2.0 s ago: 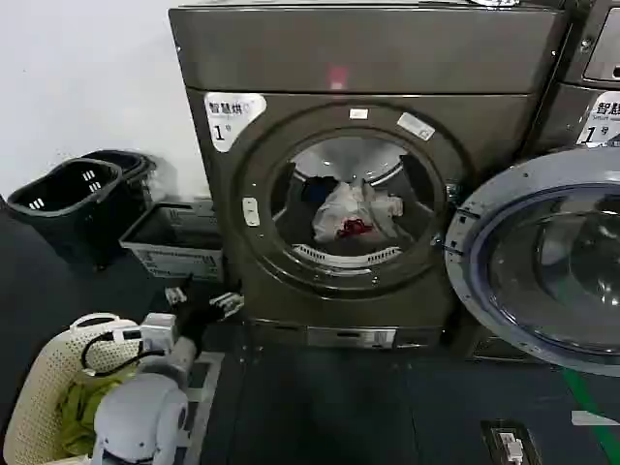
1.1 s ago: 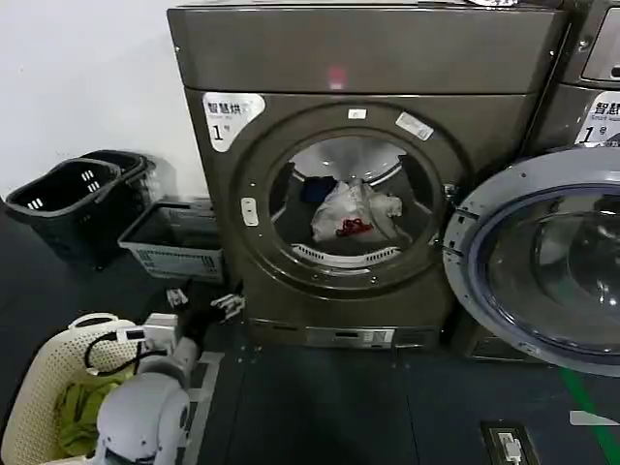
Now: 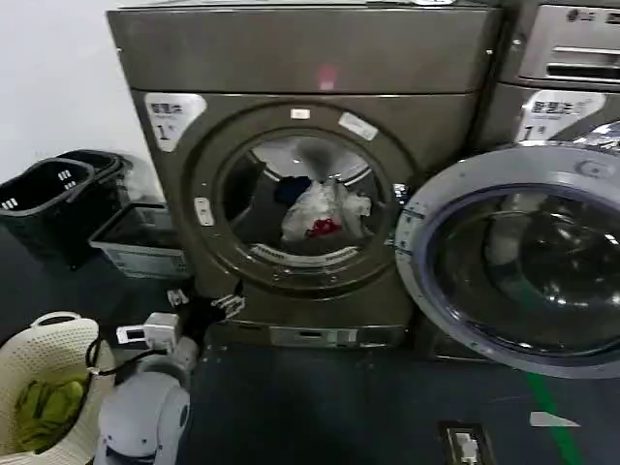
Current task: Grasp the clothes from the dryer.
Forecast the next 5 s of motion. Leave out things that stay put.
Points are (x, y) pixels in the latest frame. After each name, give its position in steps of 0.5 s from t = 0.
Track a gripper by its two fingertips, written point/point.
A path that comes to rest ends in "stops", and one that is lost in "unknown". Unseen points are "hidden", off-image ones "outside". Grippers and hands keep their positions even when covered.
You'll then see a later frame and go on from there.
white garment with red print: (325, 213) (314, 213) (302, 215) (299, 217) (301, 222) (299, 229) (300, 236) (299, 243) (299, 250) (297, 259) (295, 268)
robot's left gripper: (201, 274)/(239, 277) (203, 275)/(240, 277) (204, 275)/(241, 278) (206, 276)/(243, 279) (208, 276)/(245, 279) (208, 275)/(244, 278) (213, 275)/(249, 278) (213, 275)/(249, 278) (214, 278)/(250, 281) (216, 279)/(251, 283) (219, 281)/(254, 284)

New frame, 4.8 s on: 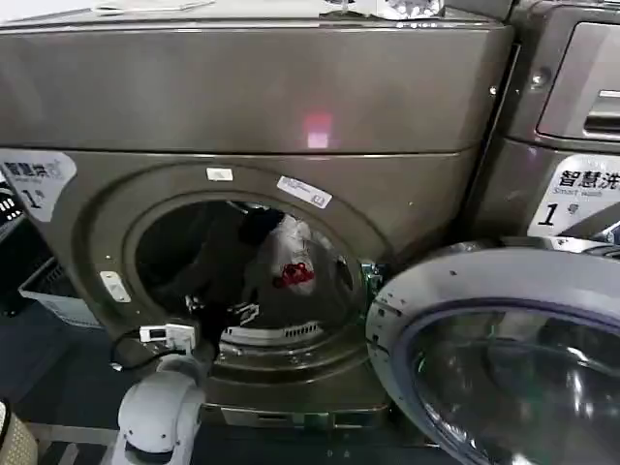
white garment with red print: (295, 264) (295, 274) (295, 283) (294, 287) (294, 287) (294, 287) (294, 287) (294, 287) (294, 287) (295, 289) (298, 292)
robot's left gripper: (218, 280)/(253, 284) (218, 281)/(254, 285) (218, 281)/(254, 285) (229, 277)/(263, 281) (244, 259)/(275, 266) (282, 239)/(297, 264) (289, 254)/(285, 283) (294, 275)/(284, 302) (296, 290)/(286, 317) (300, 302)/(292, 329) (297, 323)/(297, 323)

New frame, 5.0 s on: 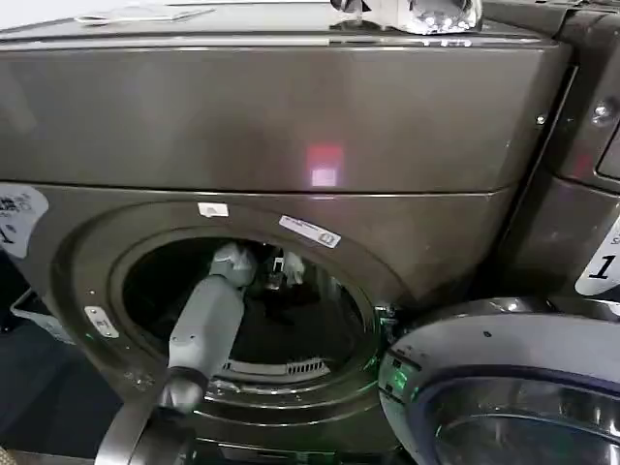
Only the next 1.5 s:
robot's left gripper: (297, 323)/(297, 323) (298, 327)/(298, 327) (305, 307)/(305, 307) (309, 238)/(309, 238)

